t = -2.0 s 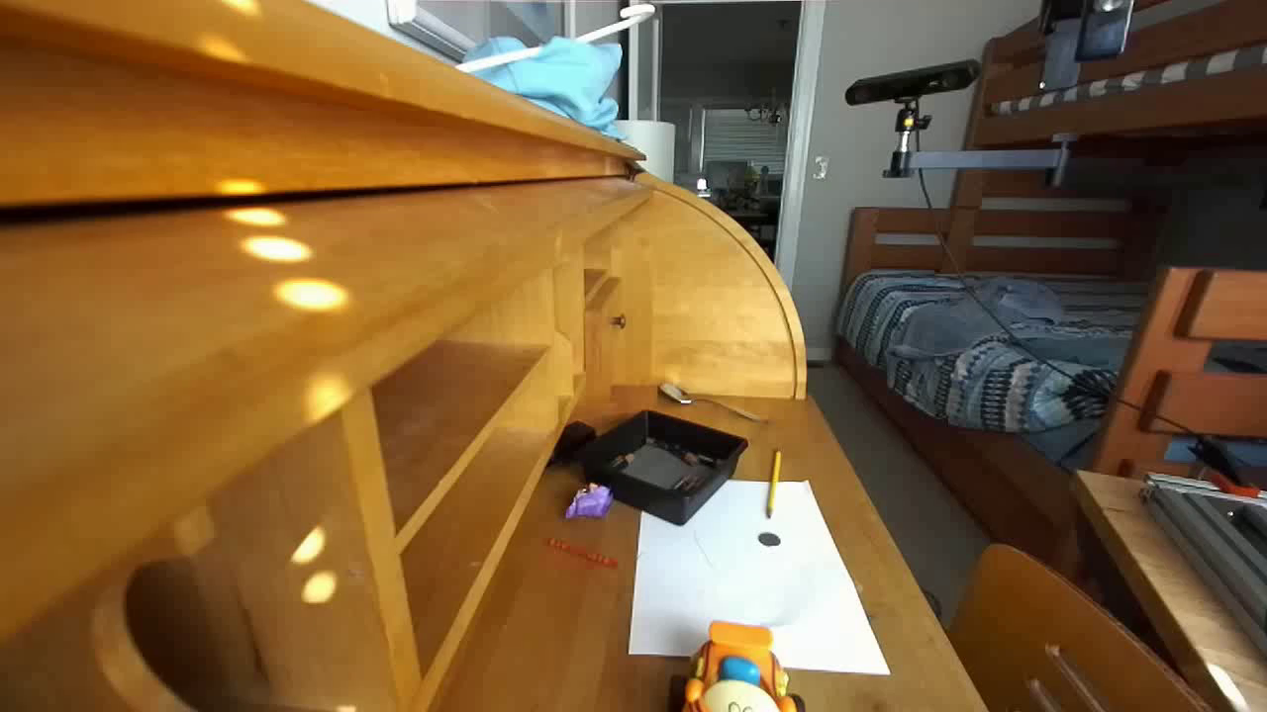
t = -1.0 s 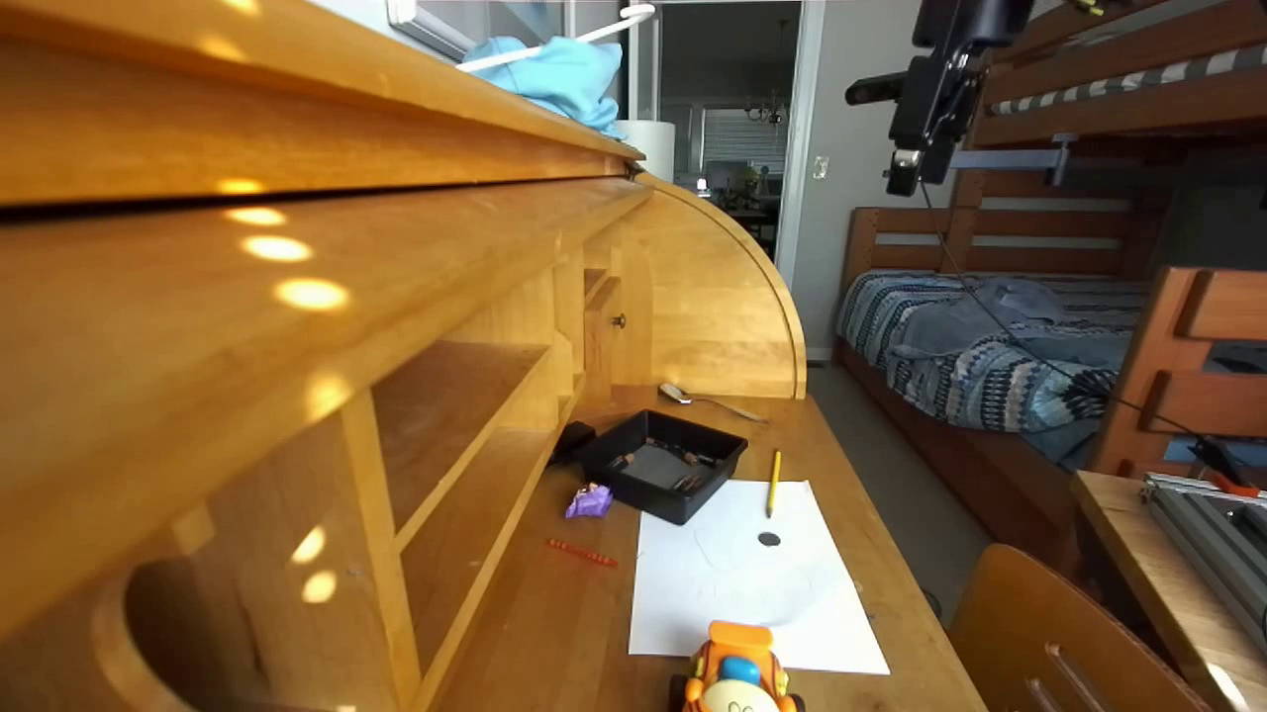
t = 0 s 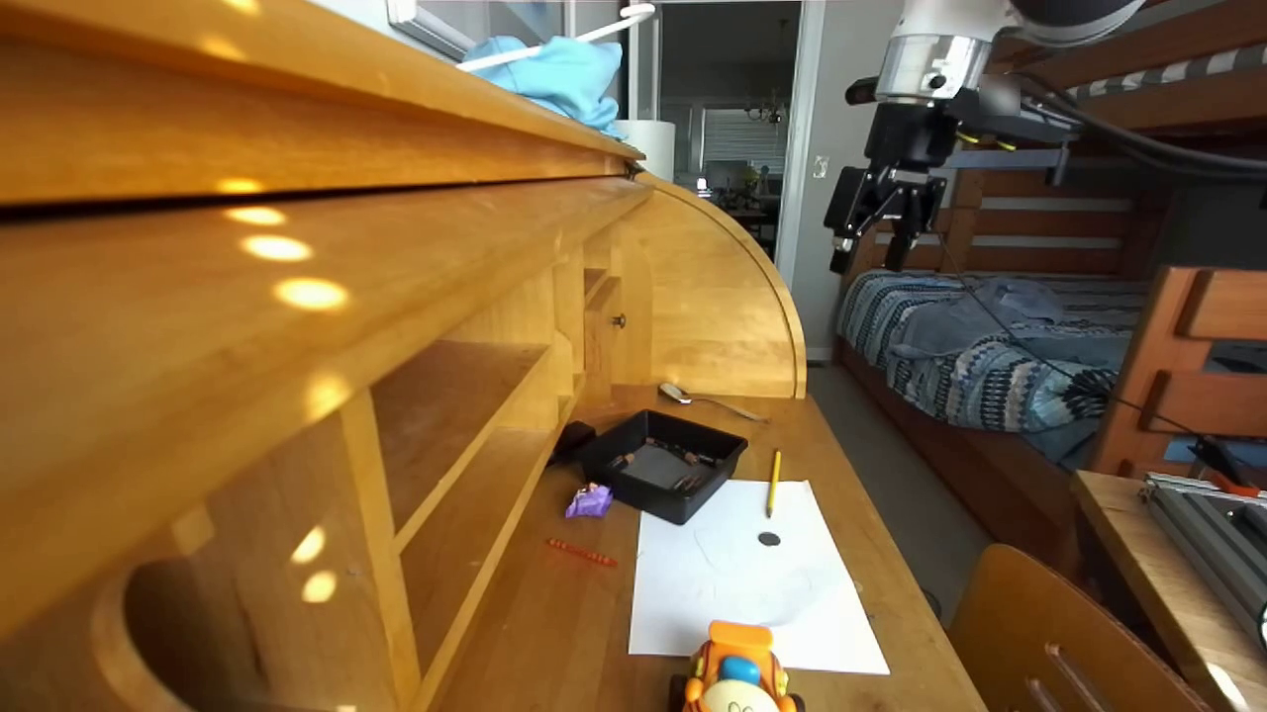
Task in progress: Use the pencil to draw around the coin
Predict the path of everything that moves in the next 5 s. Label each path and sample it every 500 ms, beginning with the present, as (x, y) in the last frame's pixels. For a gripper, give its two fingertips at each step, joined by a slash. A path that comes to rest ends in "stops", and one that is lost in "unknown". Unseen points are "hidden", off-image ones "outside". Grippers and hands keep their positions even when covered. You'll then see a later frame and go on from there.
gripper: (889, 270)/(839, 273) (856, 329)/(802, 329) (846, 347)/(793, 349) (862, 380)/(804, 385) (853, 407)/(791, 410) (832, 421)/(767, 420) (816, 426)/(753, 425) (816, 444)/(754, 442) (813, 449)/(752, 447) (803, 455)/(767, 454) (786, 454)/(780, 454)

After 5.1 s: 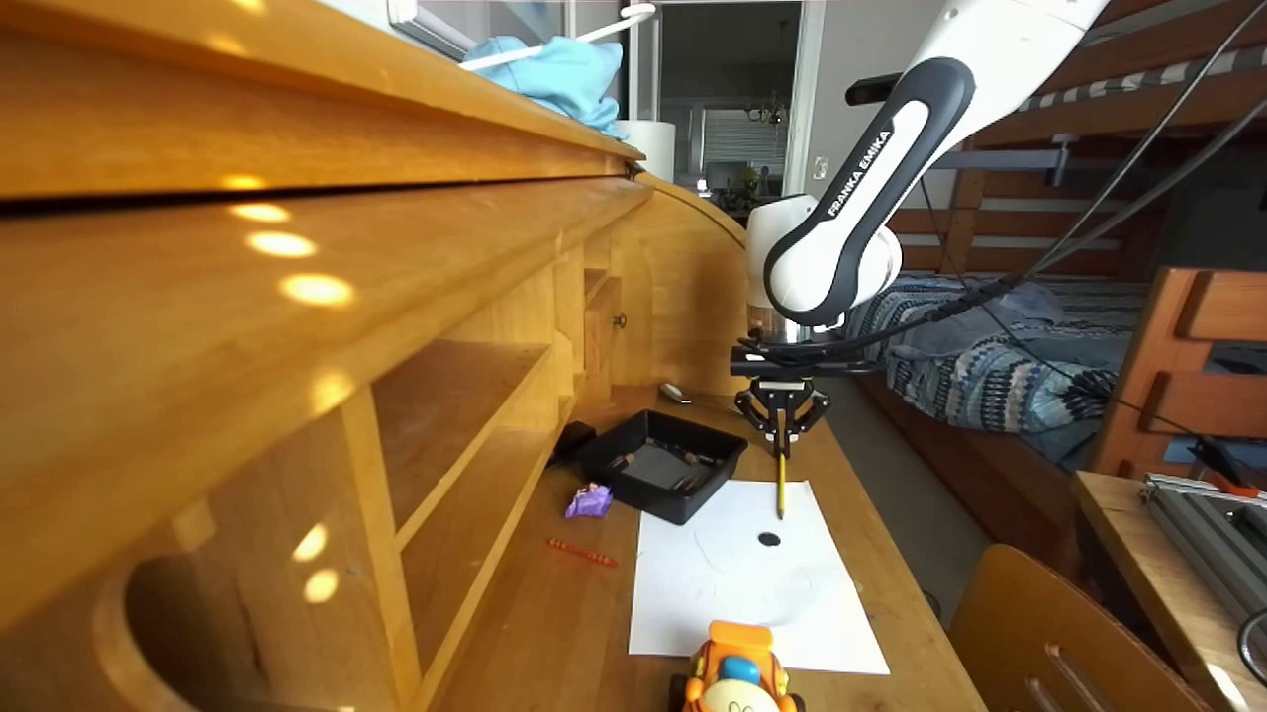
yellow pencil: (782, 481) (778, 466) (775, 452) (782, 441) (781, 438) (780, 442) (771, 449) (764, 457) (758, 466) (753, 474) (752, 475)
gripper: (786, 454)/(780, 454) (781, 445)/(775, 445) (777, 422)/(771, 422) (778, 403)/(772, 404) (778, 400)/(772, 400) (782, 399)/(776, 399) (772, 401)/(767, 401) (760, 417)/(754, 417) (754, 421)/(748, 422) stops

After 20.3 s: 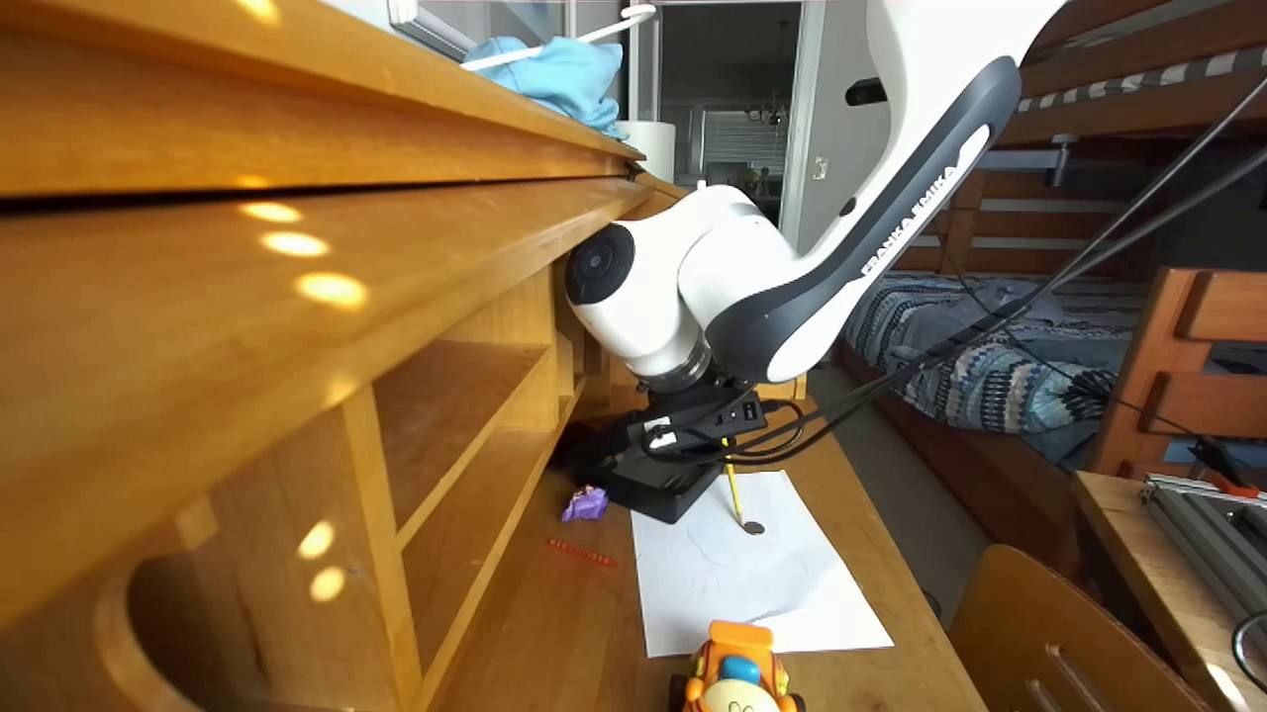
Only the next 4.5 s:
yellow pencil: (731, 475) (731, 473) (731, 470) (731, 469) (733, 469) (737, 469) (741, 469) (755, 472) (793, 483) (831, 493)
gripper: (718, 407)/(712, 409) (720, 402)/(714, 404) (721, 401)/(715, 402) (721, 401)/(715, 402) (722, 401)/(716, 402) (726, 398)/(721, 400) (729, 399)/(723, 400) (728, 395)/(723, 397) (737, 393)/(713, 400) (751, 383)/(696, 399)

